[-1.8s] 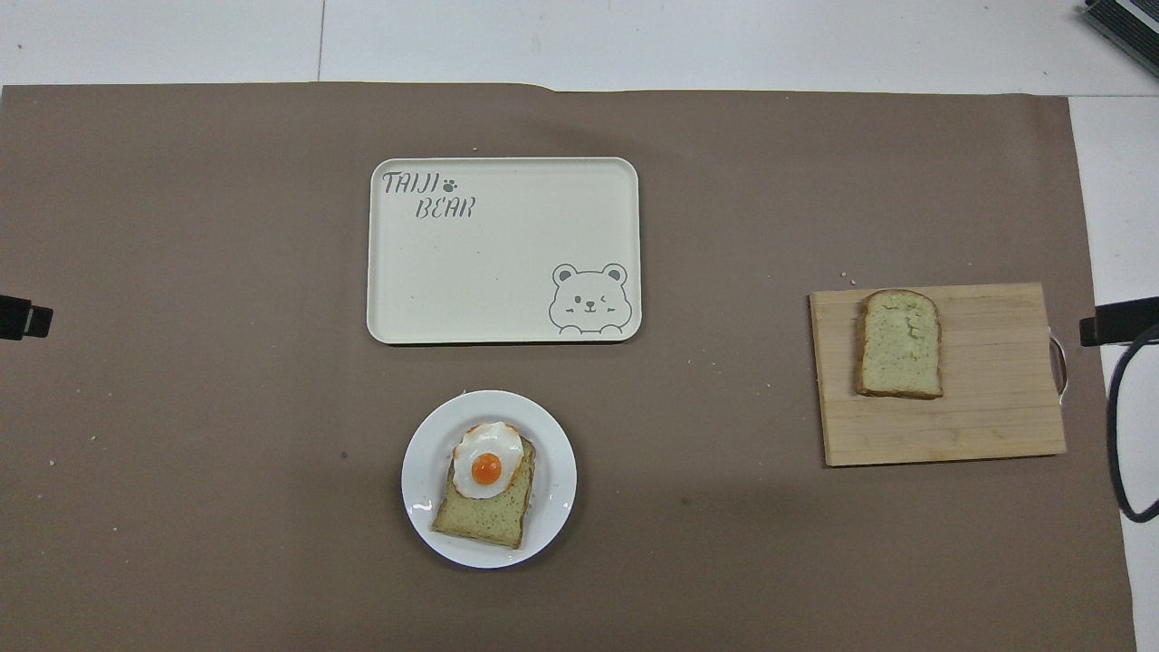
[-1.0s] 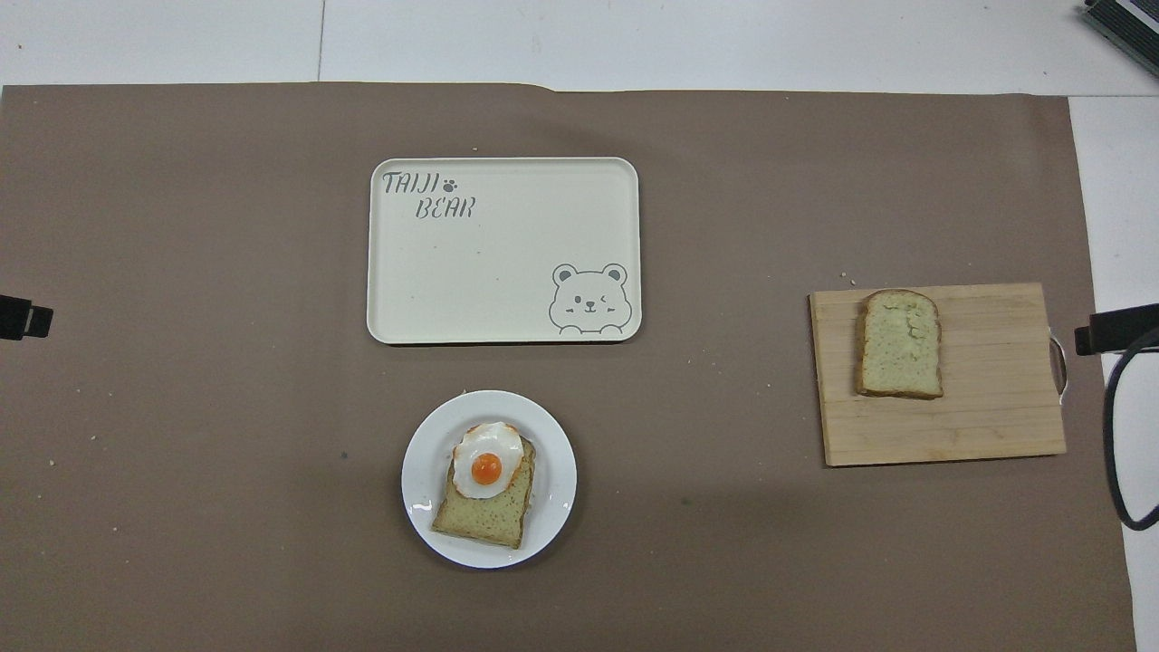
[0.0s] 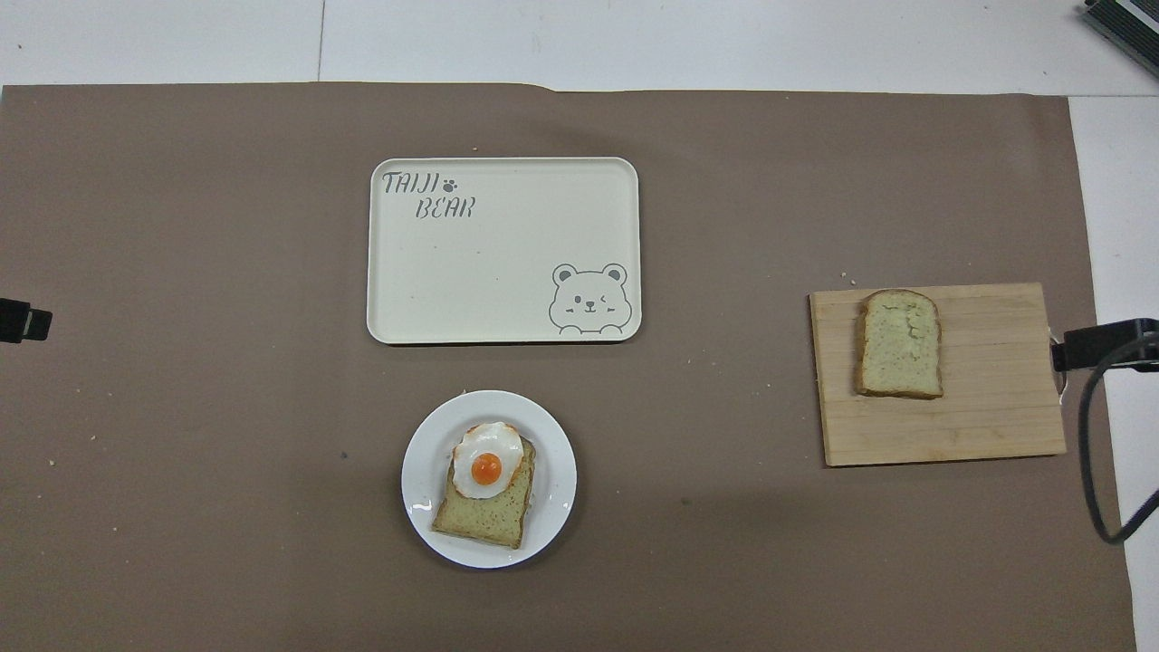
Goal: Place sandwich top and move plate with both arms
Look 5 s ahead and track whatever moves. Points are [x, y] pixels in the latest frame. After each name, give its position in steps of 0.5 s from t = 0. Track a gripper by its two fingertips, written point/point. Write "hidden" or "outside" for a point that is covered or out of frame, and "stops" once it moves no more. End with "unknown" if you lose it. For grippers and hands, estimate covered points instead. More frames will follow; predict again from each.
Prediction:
right gripper: [1052, 353]/[1058, 362] [1037, 342]/[1044, 350] [1024, 331]/[1031, 339] [1008, 316]/[1016, 322] [969, 289]/[978, 289] [943, 289]/[954, 287] [936, 296]/[948, 294] [916, 312]/[928, 310] [907, 315]/[917, 314] [911, 313]/[918, 314] [918, 317]/[924, 319]

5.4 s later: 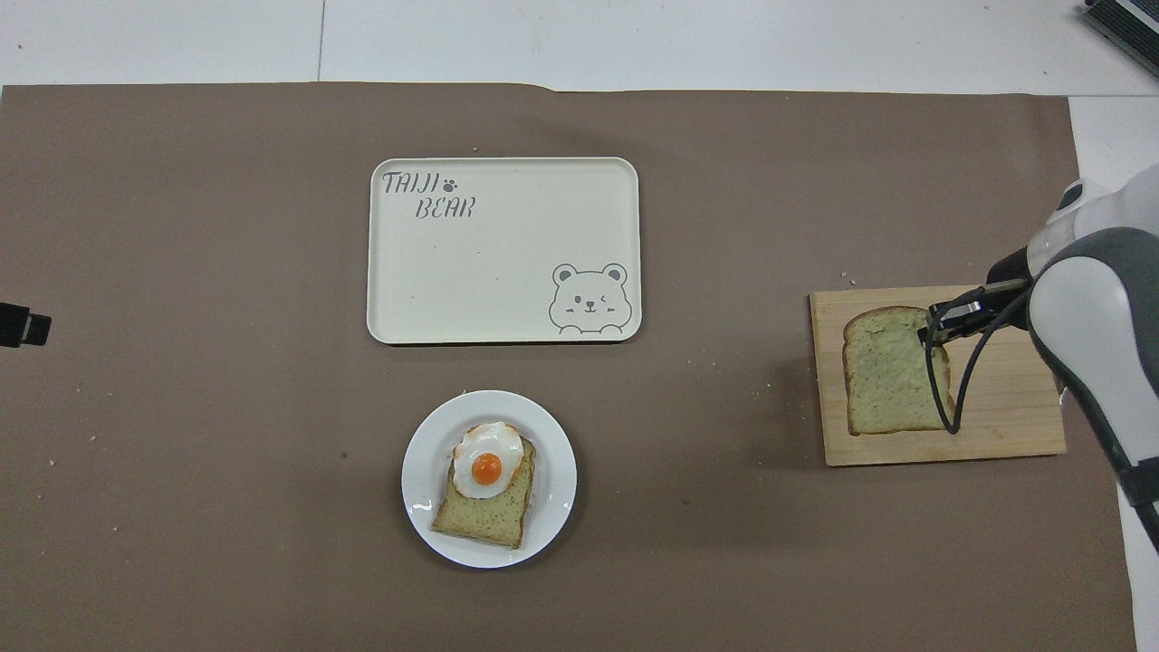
plain bread slice: [896, 371] [863, 394] [741, 442] [634, 472] [546, 487] [490, 490] [492, 481] [497, 472] stops
left gripper: [49, 324]/[45, 337] [49, 324]/[45, 337] [49, 324]/[45, 337] [49, 324]/[45, 337] [49, 324]/[45, 337] [49, 324]/[45, 337] [49, 324]/[45, 337] [49, 324]/[45, 337] [49, 324]/[45, 337] [51, 336]/[47, 349] [195, 362]/[186, 371]
right gripper: [918, 333]/[924, 335] [882, 354]/[887, 355] [756, 387]/[761, 390] [647, 410]/[652, 414] [547, 435]/[552, 439] [480, 445]/[485, 449] [479, 439]/[485, 442] [483, 429]/[492, 432] [563, 358]/[574, 363] [677, 295]/[688, 300] [815, 299]/[825, 299]

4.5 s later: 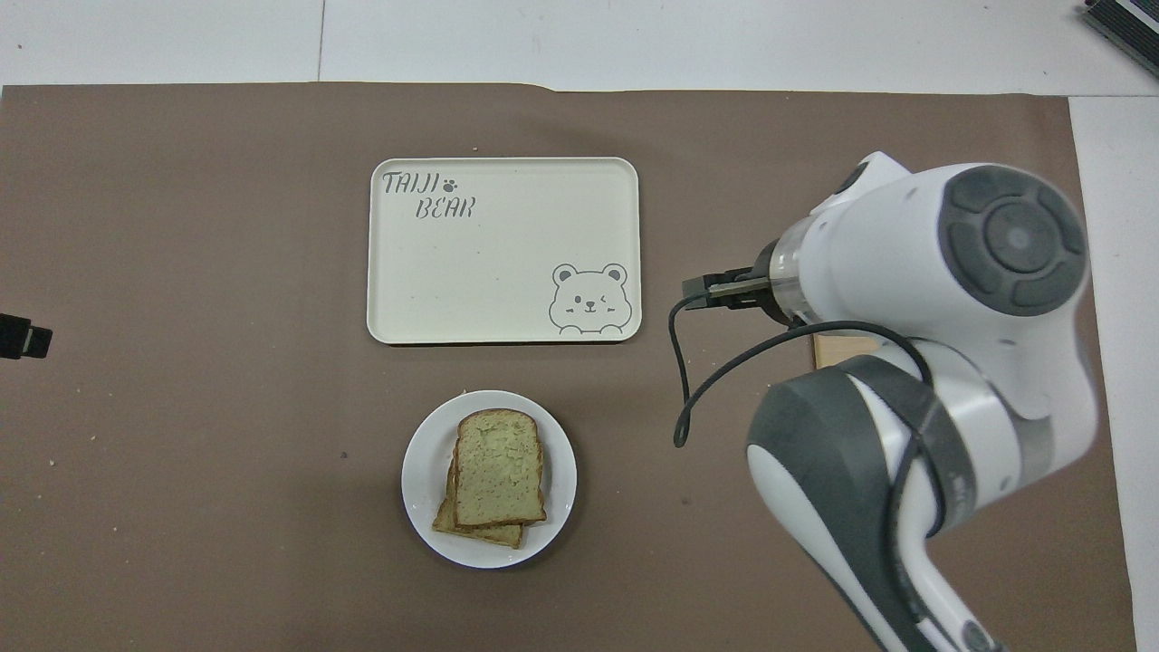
plain bread slice: [498, 469] [498, 469] [498, 469] [498, 469] [498, 469] [498, 469] [501, 469] [508, 454] [506, 354] [504, 241] [511, 223]
round white plate: [489, 480] [489, 480] [489, 480] [489, 480] [489, 480] [489, 480] [491, 480] [491, 464] [483, 366] [482, 257] [491, 240]
egg-topped bread slice: [485, 489] [485, 489] [485, 489] [485, 489] [485, 489] [485, 489] [487, 489] [487, 473] [482, 376] [485, 268] [493, 250]
fried egg: hidden hidden hidden hidden hidden hidden hidden hidden [482, 350] [478, 242] [488, 224]
left gripper: [51, 337]/[47, 350] [202, 363]/[193, 372] [350, 389]/[336, 395] [412, 421]/[394, 428] [422, 447]/[404, 455] [431, 448]/[416, 456] [436, 454]/[426, 461] [433, 439]/[424, 442] [418, 345]/[410, 346] [412, 246]/[405, 248] [424, 232]/[416, 234]
right gripper: [683, 292]/[694, 297] [822, 299]/[832, 299] [956, 306]/[966, 301] [986, 312]/[997, 305] [995, 314]/[1006, 307] [996, 315]/[1007, 308] [995, 311]/[1006, 304] [993, 309]/[1004, 302] [996, 310]/[1007, 302] [996, 313]/[1007, 306] [1001, 332]/[1011, 324]

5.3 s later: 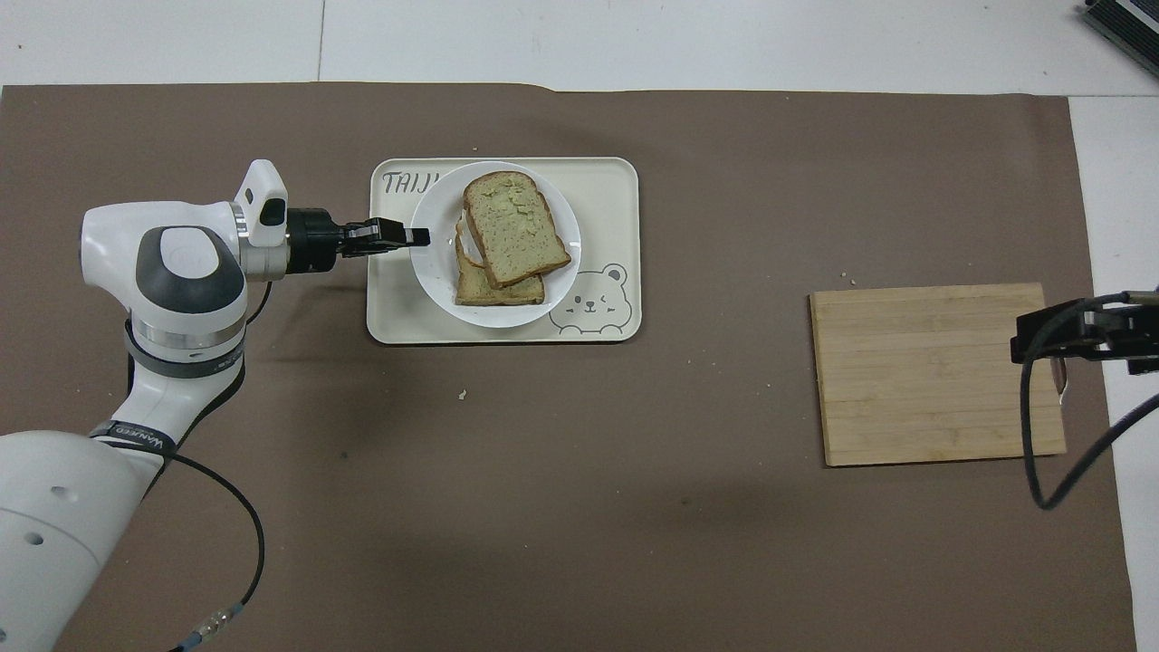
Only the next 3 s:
left gripper: [429, 235]/[422, 237] [437, 234]/[423, 235] [400, 231]/[386, 230] [255, 227]/[243, 227] [99, 255]/[91, 257] [43, 304]/[39, 313] [27, 333]/[22, 344]

